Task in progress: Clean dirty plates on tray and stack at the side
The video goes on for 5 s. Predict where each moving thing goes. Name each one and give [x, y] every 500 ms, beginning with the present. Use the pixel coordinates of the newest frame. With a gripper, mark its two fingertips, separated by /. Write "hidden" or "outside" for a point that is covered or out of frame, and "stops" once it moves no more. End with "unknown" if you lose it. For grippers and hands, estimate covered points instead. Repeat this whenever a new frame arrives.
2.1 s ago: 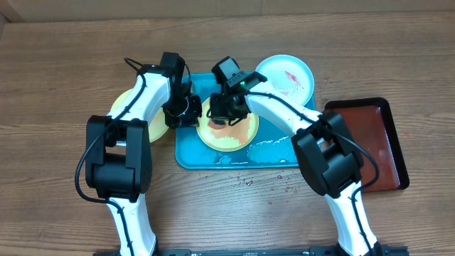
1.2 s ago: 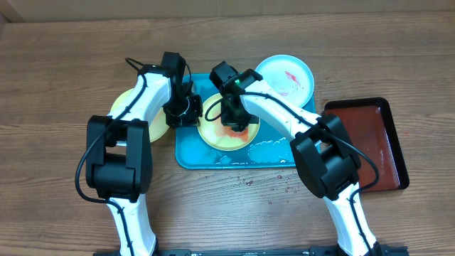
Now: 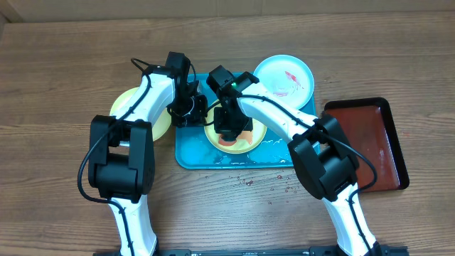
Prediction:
yellow plate: [235, 124] [238, 124] [238, 124] [238, 124] [226, 106] [214, 89] [204, 76] [199, 65] [207, 77] [191, 95] [158, 107]
red and dark green sponge: [228, 134] [230, 135] [245, 112] [260, 88] [280, 77] [297, 68] [304, 69] [308, 69] stops
robot's left gripper: [204, 124]/[205, 124] [207, 125]/[212, 124] [208, 125]/[209, 125] [209, 128]/[211, 127] [203, 120]/[203, 120] [182, 85]/[183, 85] [178, 81]/[178, 81] [180, 71]/[180, 71] [189, 77]/[189, 77] [147, 97]/[147, 97] [107, 129]/[107, 129]
robot's right gripper: [231, 133]/[231, 133] [233, 133]/[233, 133] [234, 132]/[234, 132] [262, 88]/[262, 88] [288, 73]/[288, 73] [302, 69]/[302, 69] [309, 68]/[309, 68] stops

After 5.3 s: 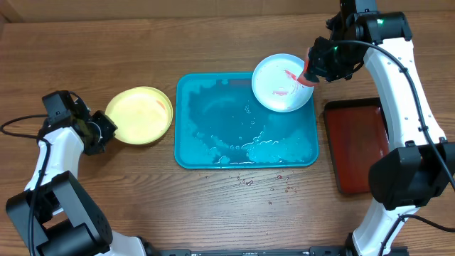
light blue plate: [284, 83] [284, 83] [284, 83] [284, 83] [284, 83] [284, 82] [269, 102] [237, 113] stops
red and dark green sponge: [308, 69] [308, 69] [309, 72] [309, 73] [309, 75] [309, 76] [309, 76] [272, 97] [265, 107] stops
robot's left gripper: [111, 132]/[113, 130] [114, 124]/[126, 113] [213, 78]/[235, 72] [256, 93]/[269, 91] [253, 94]/[263, 93] [256, 96]/[259, 95] [239, 102]/[239, 102] [209, 110]/[209, 110] [202, 115]/[212, 114] [192, 101]/[202, 100] [197, 126]/[211, 121]
robot's right gripper: [310, 71]/[310, 71] [310, 70]/[310, 70] [310, 73]/[311, 73] [311, 77]/[311, 77] [311, 77]/[311, 77] [311, 77]/[311, 78] [311, 77]/[311, 77] [271, 98]/[271, 98] [266, 108]/[266, 108] stops

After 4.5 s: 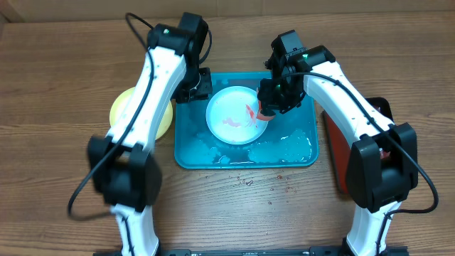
light blue plate: [237, 115] [237, 115] [237, 115] [238, 113] [239, 116] [238, 125] [237, 128] [235, 126] [234, 124] stops
red and dark green sponge: [265, 107] [265, 107] [266, 108] [265, 108] [260, 108] [249, 122] [227, 139] [228, 132] [230, 125] [233, 118] [240, 117]
robot's left gripper: [192, 101]/[202, 100] [197, 126]/[211, 121] [199, 125]/[209, 119] [211, 125]/[211, 125] [213, 129]/[213, 129] [209, 133]/[209, 133] [208, 134]/[208, 134] [209, 134]/[209, 134] [208, 133]/[208, 133] stops
robot's right gripper: [265, 107]/[265, 107] [265, 107]/[265, 107] [266, 109]/[266, 109] [266, 108]/[266, 108] [259, 108]/[259, 108] [252, 119]/[252, 119] [230, 146]/[230, 146] [262, 125]/[262, 125] [254, 116]/[254, 116] [227, 121]/[227, 121] [218, 130]/[218, 130]

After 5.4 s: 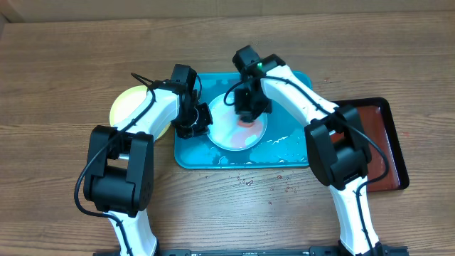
red and dark green sponge: [246, 115] [254, 119] [236, 135] [234, 123] [237, 113] [238, 118] [238, 121] [234, 121] [231, 120] [241, 116] [254, 113]
robot's left gripper: [207, 132]/[207, 132] [207, 132]/[207, 132] [206, 132]/[206, 132] [204, 124]/[204, 124] [209, 128]/[209, 128] [209, 129]/[209, 129] [206, 129]/[206, 129] [210, 129]/[211, 129] [210, 130]/[210, 130] [210, 130]/[210, 130] [201, 126]/[211, 123]
robot's right gripper: [249, 113]/[249, 113] [258, 115]/[258, 115] [238, 136]/[238, 136] [218, 127]/[219, 127] [244, 111]/[244, 111] [252, 125]/[252, 125] [236, 115]/[236, 115] [265, 111]/[265, 111] [233, 112]/[233, 112] [239, 115]/[239, 115] [257, 114]/[257, 114]

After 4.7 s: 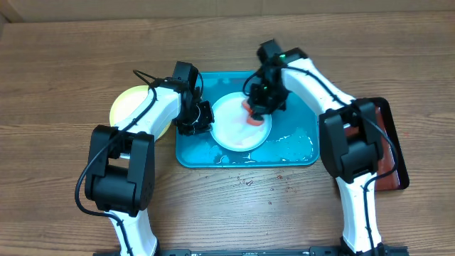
light blue plate: [240, 122] [241, 121] [241, 121] [241, 122] [231, 121] [213, 94] [210, 80] [206, 72] [206, 67] [208, 82] [178, 96]
red and dark green sponge: [254, 113] [255, 113] [255, 113] [255, 114] [247, 100] [291, 68] [305, 68] [306, 69] stops
robot's left gripper: [208, 130]/[211, 128] [202, 123]/[211, 120] [211, 118]/[217, 117] [212, 123]/[213, 123] [202, 119]/[202, 119] [184, 88]/[184, 88] [187, 78]/[187, 78] [189, 72]/[189, 72] [190, 66]/[190, 66] [192, 87]/[192, 87] [141, 97]/[141, 97]
robot's right gripper: [256, 113]/[256, 113] [257, 114]/[257, 114] [258, 114]/[258, 114] [257, 115]/[258, 115] [247, 101]/[248, 101] [298, 70]/[298, 70] [306, 71]/[306, 71] [306, 71]/[306, 71] [308, 74]/[309, 74] stops

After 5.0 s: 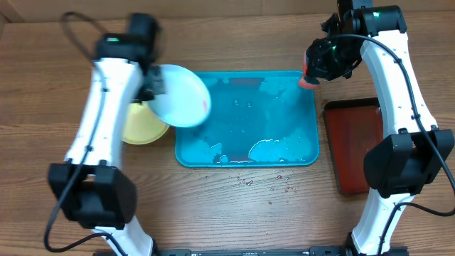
light blue plate: [178, 96] [144, 111] [141, 114] stops
red and dark green sponge: [309, 72] [309, 72] [309, 72] [323, 82] [365, 100] [355, 117] [346, 135] stops
robot's left gripper: [141, 97]/[141, 97] [114, 123]/[115, 123] [106, 135]/[121, 125] [112, 106]/[141, 94] [159, 81]/[195, 79] [175, 77]/[211, 78] stops
robot's right gripper: [309, 74]/[309, 74] [310, 73]/[310, 73] [310, 74]/[310, 74] [326, 79]/[326, 79] [369, 100]/[370, 100] [353, 128]/[355, 129] [343, 128]/[356, 135] [339, 89]/[358, 96] [346, 78]/[393, 89] [357, 72]/[406, 81] [351, 56]/[402, 52]

